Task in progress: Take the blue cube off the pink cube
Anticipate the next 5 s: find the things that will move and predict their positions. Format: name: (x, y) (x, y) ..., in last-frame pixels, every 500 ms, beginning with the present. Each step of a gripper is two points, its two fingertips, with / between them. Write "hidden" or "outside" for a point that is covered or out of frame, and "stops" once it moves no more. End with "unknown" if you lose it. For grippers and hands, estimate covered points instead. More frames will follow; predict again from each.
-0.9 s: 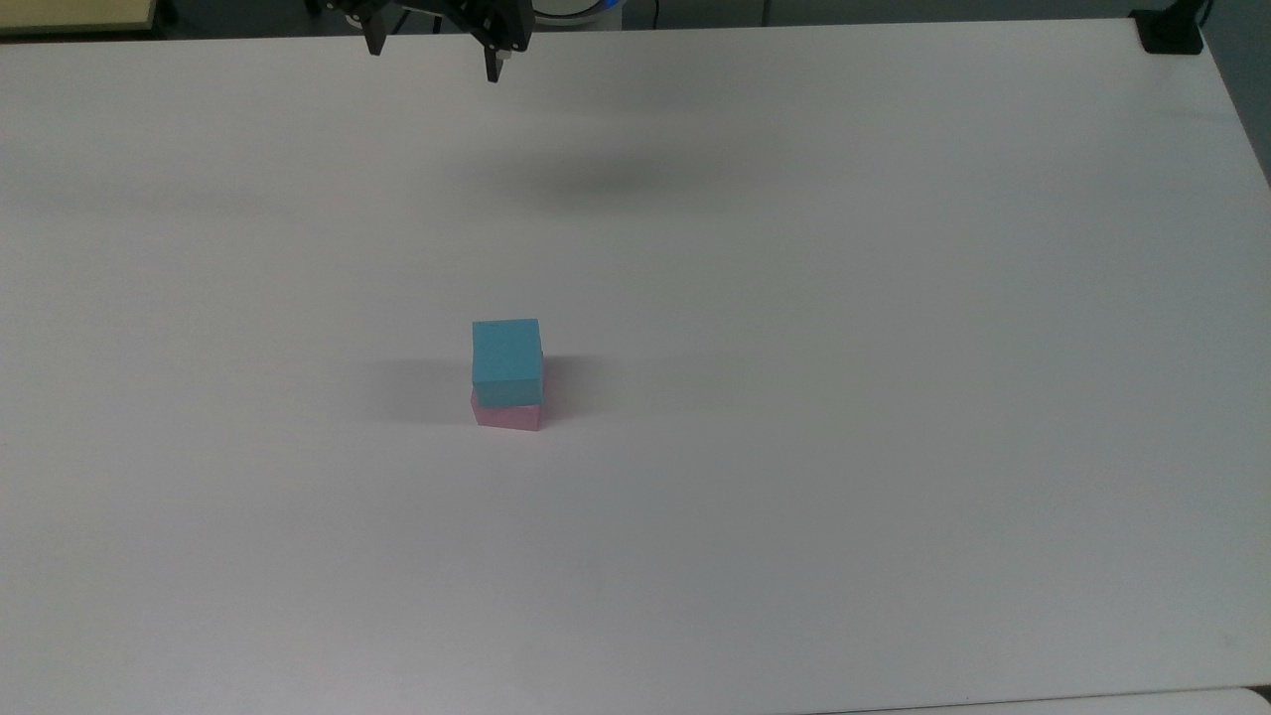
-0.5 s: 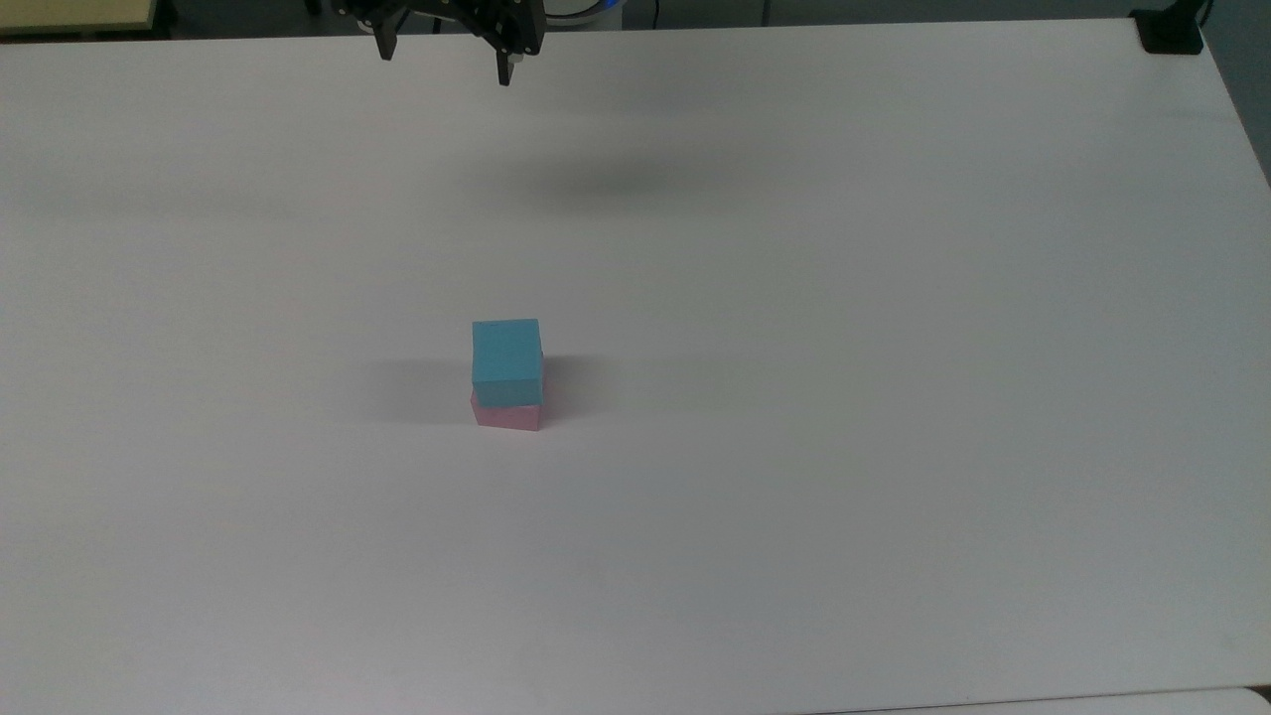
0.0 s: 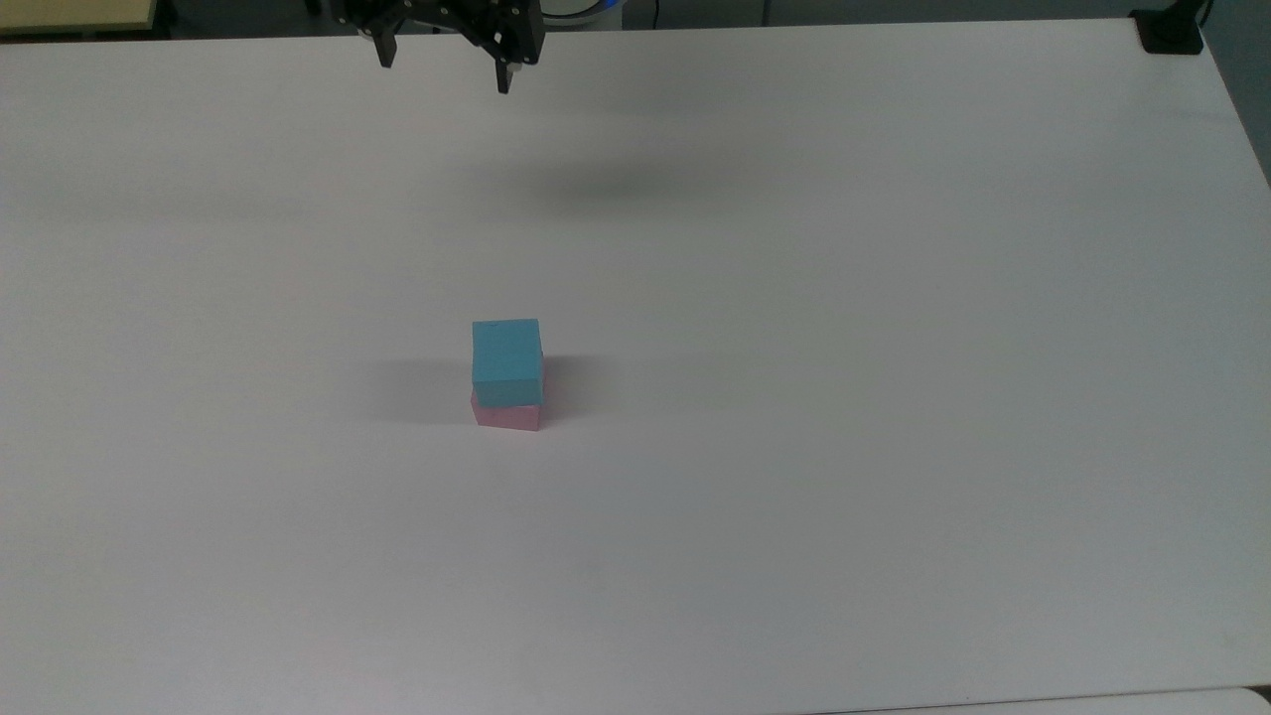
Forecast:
blue cube: (506, 363) (506, 363) (506, 363) (506, 363) (509, 363) (510, 364) (508, 365) (506, 363) (471, 344) (350, 301) (273, 272)
gripper: (397, 66)/(502, 88) (427, 92)/(533, 111) (418, 193)/(523, 212) (448, 302)/(548, 318) (481, 348)/(576, 357) (481, 353)/(565, 359) (468, 344)/(568, 352) (462, 351)/(558, 356) (474, 359)/(533, 363) (286, 288)/(345, 289) (240, 270)/(293, 268)

